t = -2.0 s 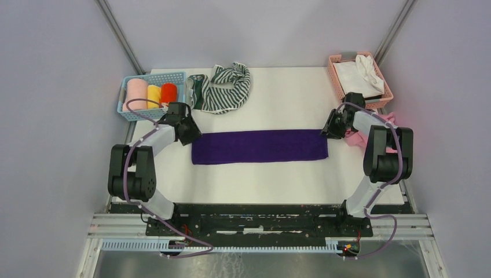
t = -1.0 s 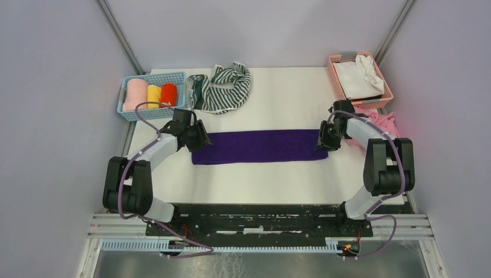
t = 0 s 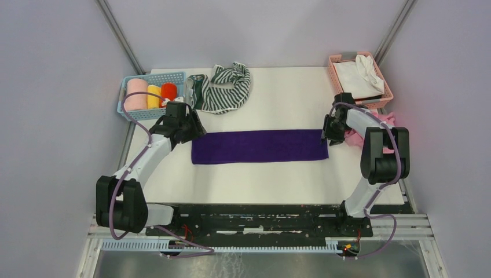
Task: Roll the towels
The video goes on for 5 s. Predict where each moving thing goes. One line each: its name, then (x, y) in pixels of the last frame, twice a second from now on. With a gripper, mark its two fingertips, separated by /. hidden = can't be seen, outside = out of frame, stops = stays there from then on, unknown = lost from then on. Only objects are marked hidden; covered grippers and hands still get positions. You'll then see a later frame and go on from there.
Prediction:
purple towel: (259, 147) (259, 147) (280, 144) (268, 145) (259, 146) (254, 147) (254, 148) (253, 148) stops
robot's left gripper: (194, 136)/(205, 131) (189, 139)/(201, 135) (194, 144)/(206, 140) (211, 151)/(219, 146) (218, 152)/(221, 150) (221, 152)/(222, 152) (221, 152)/(222, 151) (212, 152)/(217, 150) (220, 143)/(228, 140) (224, 146)/(232, 143) (229, 142)/(229, 142)
robot's right gripper: (322, 142)/(330, 144) (322, 145)/(322, 145) (343, 128)/(343, 128) (295, 129)/(295, 129) (254, 141)/(254, 141) (236, 139)/(236, 139) (230, 148)/(231, 148) (228, 144)/(233, 142) (279, 143)/(287, 143) (282, 142)/(290, 142) (282, 141)/(290, 141)

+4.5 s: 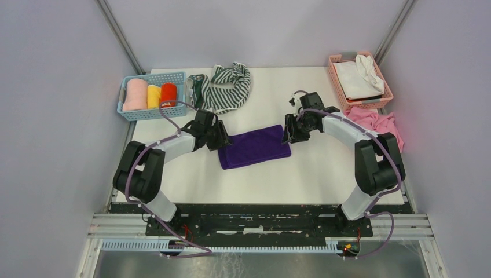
purple towel: (253, 147) (250, 147) (246, 147) (245, 146) stops
robot's left gripper: (224, 146)/(232, 143) (229, 142)/(229, 142) (222, 138)/(222, 138) (221, 131)/(221, 131) (214, 140)/(214, 140) (210, 144)/(210, 144) (203, 153)/(211, 151) (211, 162)/(216, 159) (210, 163)/(216, 161) (214, 163)/(215, 162) (215, 161)/(218, 160)
robot's right gripper: (282, 142)/(290, 142) (282, 141)/(290, 141) (282, 141)/(288, 141) (278, 142)/(283, 142) (273, 141)/(278, 142) (265, 147)/(269, 148) stops

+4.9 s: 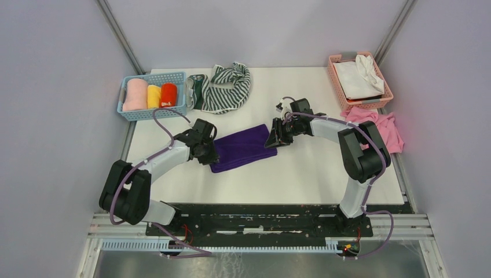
robot's left gripper: (215, 161)/(218, 160) (216, 162)/(220, 161) (218, 160)/(223, 159) (218, 161)/(223, 160) (219, 162)/(219, 162) (214, 173)/(214, 173) (207, 177)/(213, 174) (213, 150)/(218, 148) (213, 153)/(216, 151) (213, 147)/(221, 143) (209, 162)/(213, 159)
robot's right gripper: (265, 146)/(269, 147) (265, 146)/(269, 147) (265, 146)/(269, 147) (265, 146)/(269, 147) (265, 146)/(269, 147) (268, 150)/(272, 151) (271, 147)/(276, 147) (249, 156)/(253, 154) (252, 167)/(255, 166) (259, 154)/(264, 152) (257, 137)/(261, 137)

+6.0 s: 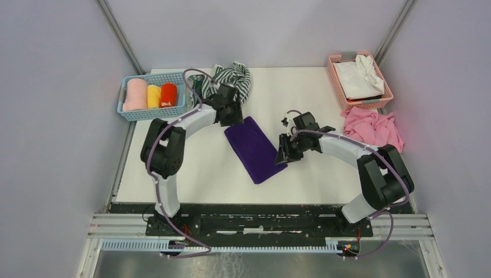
robot's left gripper: (232, 123)/(242, 122) (233, 133)/(241, 131) (242, 123)/(249, 122) (239, 111)/(249, 110) (241, 149)/(250, 147) (239, 153)/(248, 151) (224, 146)/(239, 141) (212, 166)/(226, 157) (212, 168)/(226, 159) (212, 169)/(226, 159) (216, 169)/(225, 160)
robot's right gripper: (275, 162)/(281, 162) (272, 154)/(277, 153) (267, 169)/(271, 169) (262, 133)/(267, 132) (259, 116)/(264, 117) (269, 113)/(274, 115) (258, 145)/(265, 141) (260, 172)/(266, 164) (258, 174)/(262, 167) (250, 172)/(250, 172) (240, 174)/(240, 174)

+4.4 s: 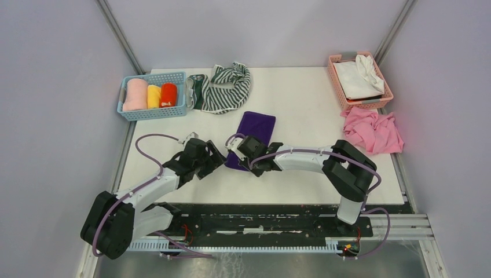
purple towel: (251, 142) (249, 145) stops
robot's left gripper: (212, 169)/(226, 159) (215, 168)/(225, 159) (220, 165)/(224, 162) (221, 162)/(222, 162) (221, 163)/(221, 162) (221, 163)/(221, 162) (220, 161)/(220, 161) (215, 160)/(219, 156) (204, 163)/(214, 151) (213, 165)/(219, 159) (217, 160)/(223, 154)
robot's right gripper: (254, 170)/(254, 170) (241, 174)/(241, 174) (238, 176)/(238, 176) (234, 179)/(237, 175) (233, 178)/(237, 171) (233, 180)/(238, 173) (234, 179)/(235, 178) (235, 174)/(235, 174) (237, 176)/(237, 176) (238, 171)/(238, 171) (238, 171)/(238, 171)

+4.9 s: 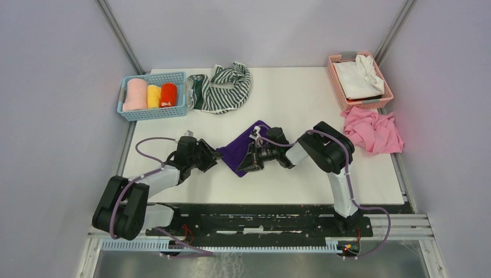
robot's left gripper: (216, 161)/(222, 155) (219, 158)/(226, 151) (217, 156)/(224, 150) (219, 154)/(229, 147) (212, 160)/(216, 158) (199, 164)/(212, 155) (206, 171)/(216, 162) (212, 165)/(221, 156) (216, 160)/(224, 153) stops
robot's right gripper: (238, 171)/(238, 171) (239, 172)/(239, 172) (240, 172)/(240, 172) (242, 173)/(242, 173) (243, 173)/(243, 173) (242, 171)/(242, 171) (241, 168)/(241, 168) (241, 168)/(241, 168) (242, 167)/(244, 168) (247, 160)/(251, 158) (239, 171)/(243, 166)

